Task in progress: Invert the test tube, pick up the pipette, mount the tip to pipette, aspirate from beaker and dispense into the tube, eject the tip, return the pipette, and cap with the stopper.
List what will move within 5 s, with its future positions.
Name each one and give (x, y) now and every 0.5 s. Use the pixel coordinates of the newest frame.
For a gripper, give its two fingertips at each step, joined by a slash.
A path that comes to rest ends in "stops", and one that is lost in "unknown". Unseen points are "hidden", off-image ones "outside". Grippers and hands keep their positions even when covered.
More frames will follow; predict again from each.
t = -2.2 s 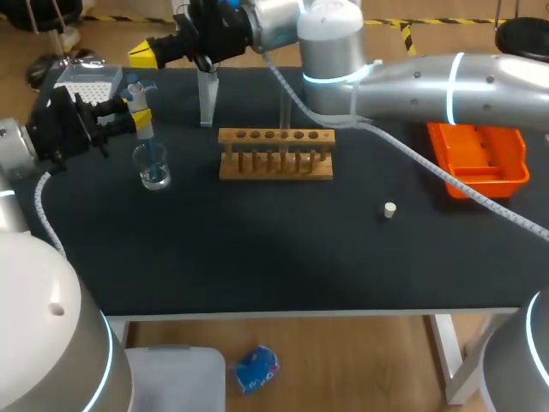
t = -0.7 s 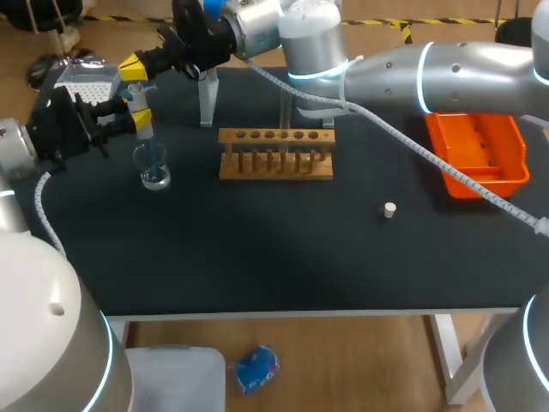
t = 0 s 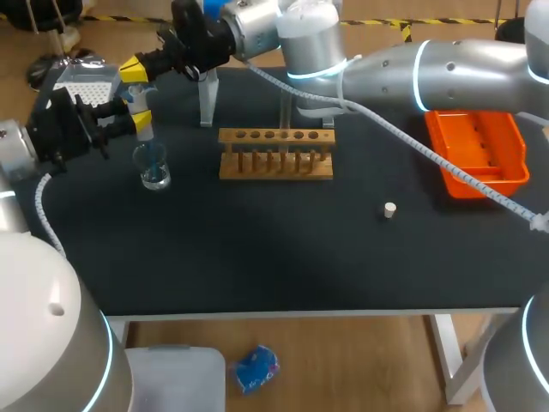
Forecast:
robot's right gripper: (118, 77)/(118, 77) (119, 81)/(119, 81) (121, 85)/(121, 85) (122, 89)/(122, 88) (118, 83)/(118, 83) (115, 73)/(115, 73) (131, 65)/(122, 53) (189, 70)/(172, 40) (257, 77)/(246, 45) (313, 88)/(308, 56) (331, 104)/(328, 74)

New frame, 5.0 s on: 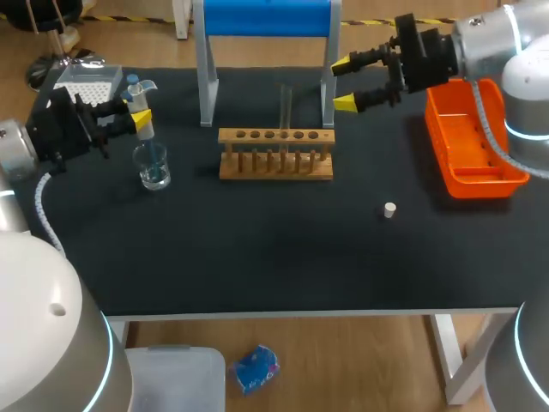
white and blue pipette: (142, 124) (142, 124) (142, 124) (142, 124) (142, 124) (142, 124) (140, 121) (140, 112) (140, 101) (142, 72) (145, 43)
robot's left gripper: (144, 101)/(149, 110) (144, 101)/(149, 110) (144, 101)/(149, 110) (144, 101)/(149, 110) (144, 101)/(149, 110) (144, 101)/(149, 110) (142, 99)/(147, 108) (140, 86)/(146, 94) (139, 82)/(145, 90) (139, 65)/(144, 74) (144, 11)/(149, 21)
robot's right gripper: (331, 104)/(328, 74) (322, 104)/(320, 77) (304, 106)/(300, 81) (299, 110)/(293, 85) (299, 115)/(295, 88) stops

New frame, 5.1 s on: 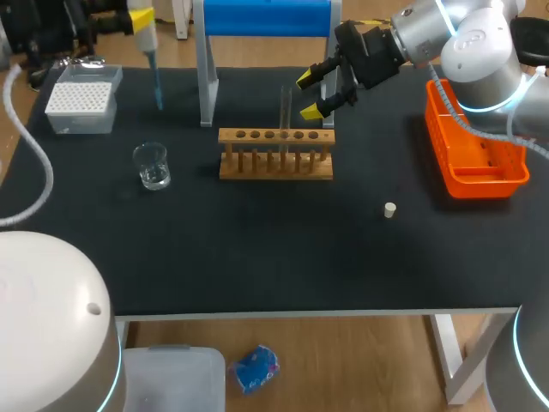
white and blue pipette: (146, 37) (195, 0) (260, 3) (273, 3) (273, 3) (282, 5) (291, 8) (291, 11) (287, 15) (290, 17) (293, 17)
robot's left gripper: outside/(153, 9) outside outside outside outside outside outside outside outside outside outside

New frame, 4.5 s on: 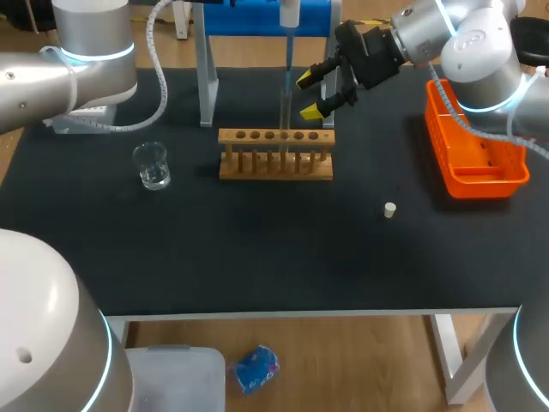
white and blue pipette: (290, 17) (293, 17) (287, 16) (283, 18) (282, 19) (285, 23) (287, 27) (289, 33) stops
robot's left gripper: outside outside outside outside outside outside outside outside/(300, 7) outside/(299, 4) (299, 1)/(300, 9) (300, 5)/(301, 13)

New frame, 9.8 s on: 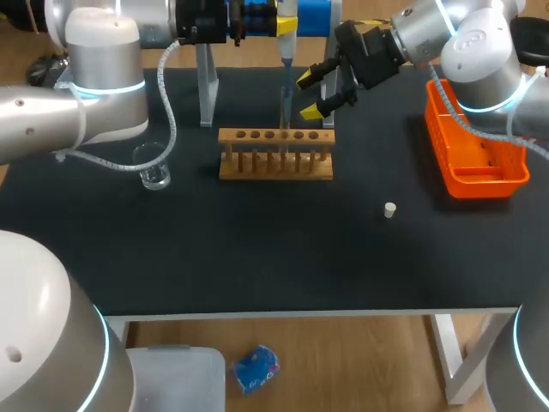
robot's right gripper: (299, 116)/(296, 89) (299, 116)/(296, 89) (313, 99)/(309, 70) (342, 60)/(337, 28) (352, 15)/outside (353, 15)/outside (353, 15)/outside (353, 15)/outside outside outside outside

